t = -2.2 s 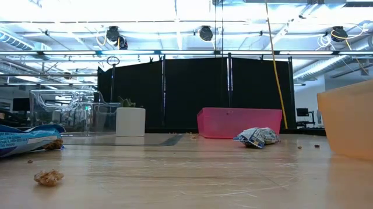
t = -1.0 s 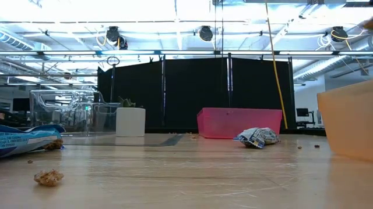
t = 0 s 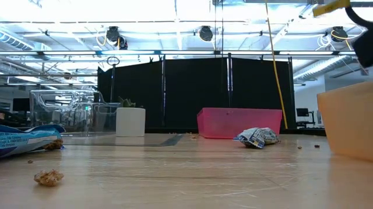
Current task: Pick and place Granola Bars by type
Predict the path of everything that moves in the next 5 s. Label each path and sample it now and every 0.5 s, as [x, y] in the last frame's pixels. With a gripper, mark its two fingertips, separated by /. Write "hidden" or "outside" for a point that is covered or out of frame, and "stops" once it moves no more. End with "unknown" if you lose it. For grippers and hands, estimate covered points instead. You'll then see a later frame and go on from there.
robot's right gripper: outside outside outside outside outside outside outside [277, 28]/[251, 35] [280, 58]/[249, 58] [282, 90]/[250, 85] [279, 107]/[245, 103]

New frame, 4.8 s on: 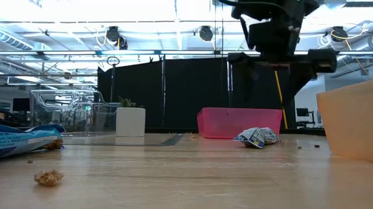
white and green wrapped granola bar: [257, 138] [257, 138] [257, 138] [257, 137] [259, 136] [256, 131] [234, 94] [206, 18] hidden hidden hidden
robot's right gripper: [283, 106]/[250, 101] [285, 120]/[250, 116] [289, 139]/[252, 135] [288, 140]/[258, 136] [277, 138]/[265, 137] [270, 137]/[269, 137] [247, 104]/[247, 104] [212, 24]/[212, 24] outside outside outside

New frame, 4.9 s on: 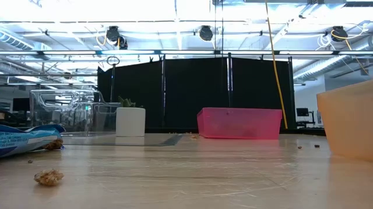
white and green wrapped granola bar: hidden hidden hidden hidden [129, 21] [108, 36] [82, 59] [73, 79] [67, 96] [66, 102] [66, 103]
robot's left gripper: outside outside outside outside outside [120, 39]/[120, 38] [93, 70]/[92, 70] [85, 87]/[84, 87] [82, 99]/[81, 99] [78, 107]/[77, 107] [80, 108]/[79, 107]
robot's right gripper: outside outside outside outside outside outside outside outside outside outside/[281, 15] [292, 23]/[282, 35]

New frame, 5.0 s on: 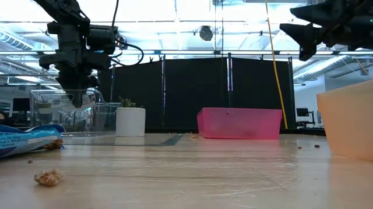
white and green wrapped granola bar: [66, 103] [65, 112] [66, 121] [67, 128] stops
robot's left gripper: [80, 108]/[79, 107] [79, 116]/[78, 115] [79, 121]/[77, 121] [84, 118]/[82, 118] [95, 102]/[92, 99] [115, 67]/[115, 59] [131, 28]/[133, 15] [132, 17]/[135, 0] [129, 1]/outside outside [54, 16]/outside
robot's right gripper: [292, 23]/[282, 35] [290, 33]/[282, 44] [290, 39]/[283, 51] [290, 40]/[283, 52] [293, 39]/[285, 51] [299, 34]/[288, 45] [308, 33]/[295, 45] [301, 41]/[292, 52] [301, 37]/[292, 48] stops

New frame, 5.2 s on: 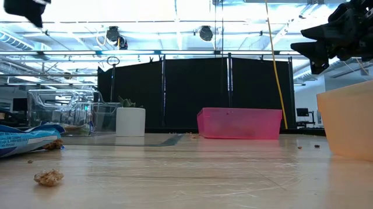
yellow and blue wrapped granola bar: hidden hidden hidden hidden hidden hidden hidden hidden [36, 71] [89, 43] [93, 40]
robot's left gripper: [42, 28]/[49, 4] outside outside outside outside outside outside outside [28, 86]/[26, 85] [82, 55]/[81, 55] [91, 48]/[91, 47]

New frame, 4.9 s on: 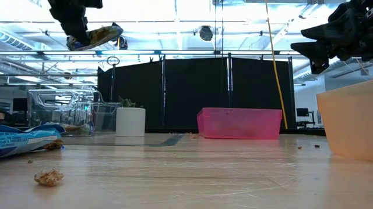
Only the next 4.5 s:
yellow and blue wrapped granola bar: [94, 37] [86, 53] [87, 69] [81, 93] [80, 99] [83, 104] [88, 109] [84, 122] [83, 127] [83, 128]
robot's left gripper: [89, 47]/[89, 46] [80, 59]/[80, 59] [81, 73]/[81, 73] [72, 95]/[72, 95] [73, 104]/[73, 104] [71, 105]/[71, 105] [79, 112]/[79, 112] [68, 129]/[69, 129] [69, 130]/[78, 130] [80, 105]/[94, 103]

